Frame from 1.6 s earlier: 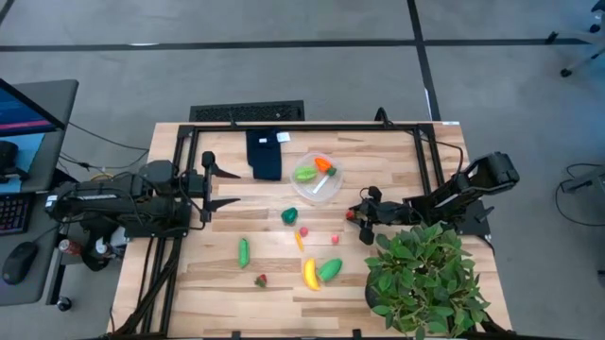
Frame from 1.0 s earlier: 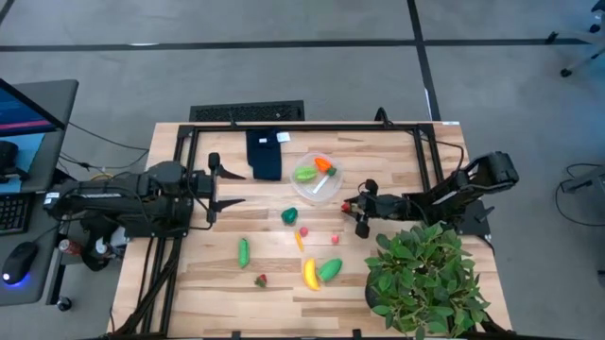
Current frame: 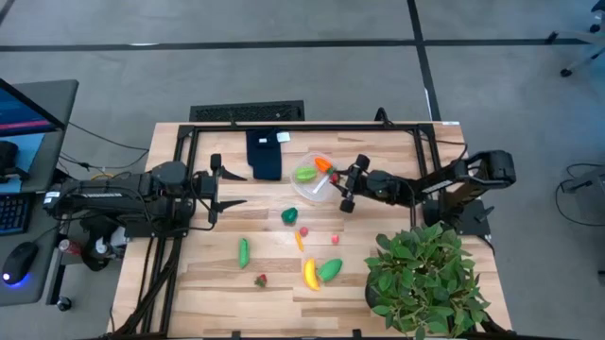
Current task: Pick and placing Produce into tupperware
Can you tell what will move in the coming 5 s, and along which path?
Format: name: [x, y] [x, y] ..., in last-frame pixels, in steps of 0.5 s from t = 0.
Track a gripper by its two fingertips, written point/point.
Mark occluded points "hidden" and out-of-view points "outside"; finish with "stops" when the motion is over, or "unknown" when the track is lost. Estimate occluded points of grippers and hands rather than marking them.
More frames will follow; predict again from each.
robot's left gripper: [247, 181]/[247, 200] [247, 181]/[246, 200] [247, 181]/[246, 200] [247, 181]/[246, 200] [250, 185]/[249, 204] [256, 195]/[253, 213] [271, 206]/[267, 222] [280, 205]/[278, 221] [278, 205]/[279, 220] [278, 207]/[280, 222] [270, 221]/[268, 236]
robot's right gripper: [330, 180]/[333, 171] [331, 175]/[335, 166] [331, 175]/[335, 166] [331, 175]/[335, 166] [329, 184]/[332, 175] [328, 210]/[329, 200] [331, 225]/[331, 215] [333, 229]/[333, 219] stops

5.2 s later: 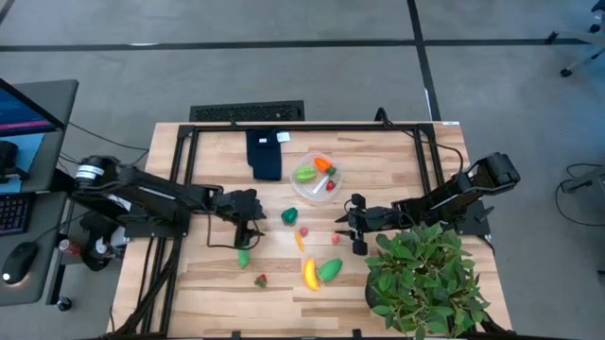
robot's left gripper: [266, 219]/[264, 234] [243, 222]/[244, 237] [234, 235]/[237, 248] [229, 239]/[236, 251] [235, 249]/[242, 259] [237, 246]/[245, 256] stops

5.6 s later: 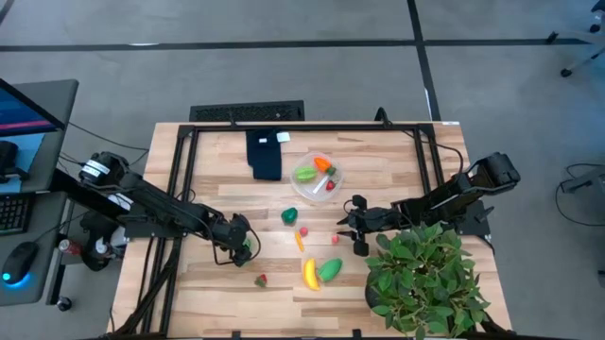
robot's left gripper: [237, 245]/[245, 256] [238, 243]/[242, 256] [241, 238]/[240, 254] [243, 236]/[241, 251] [243, 236]/[242, 250] [244, 238]/[243, 250] [253, 234]/[251, 247] [244, 233]/[243, 246] [246, 239]/[244, 252] stops

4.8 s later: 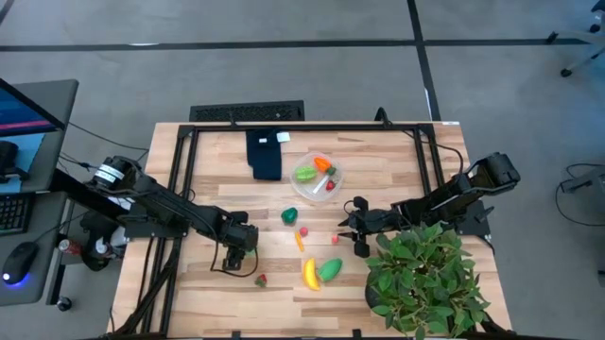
green toy cucumber: [246, 250] [246, 246] [253, 241] [263, 236] [275, 225] [286, 205] [296, 183] [309, 178] [318, 178] [316, 181] [315, 183]
robot's left gripper: [246, 242]/[244, 254] [246, 243]/[245, 252] [250, 245]/[248, 254] [261, 232]/[260, 241] [279, 219]/[278, 228] [295, 196]/[294, 206] [304, 177]/[304, 187] [316, 174]/[316, 184] [324, 176]/[323, 185] [321, 179]/[320, 188] [320, 180]/[320, 188]

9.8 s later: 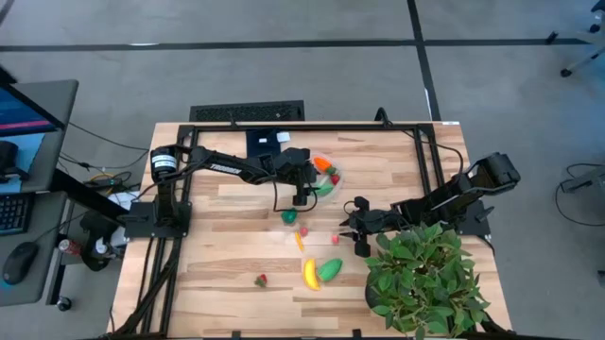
robot's left gripper: [321, 175]/[320, 188] [315, 175]/[314, 189] [294, 182]/[292, 195] [276, 189]/[274, 201] [267, 183]/[266, 197] [251, 187]/[251, 201] [246, 194]/[246, 209] stops
robot's right gripper: [340, 234]/[340, 226] [340, 234]/[340, 226] [337, 240]/[337, 232] [336, 241]/[336, 233] [336, 241]/[336, 233] [336, 241]/[336, 233] [335, 243]/[335, 236] [335, 242]/[335, 234] [335, 242]/[336, 230] [328, 245]/[328, 233] [329, 243]/[329, 235]

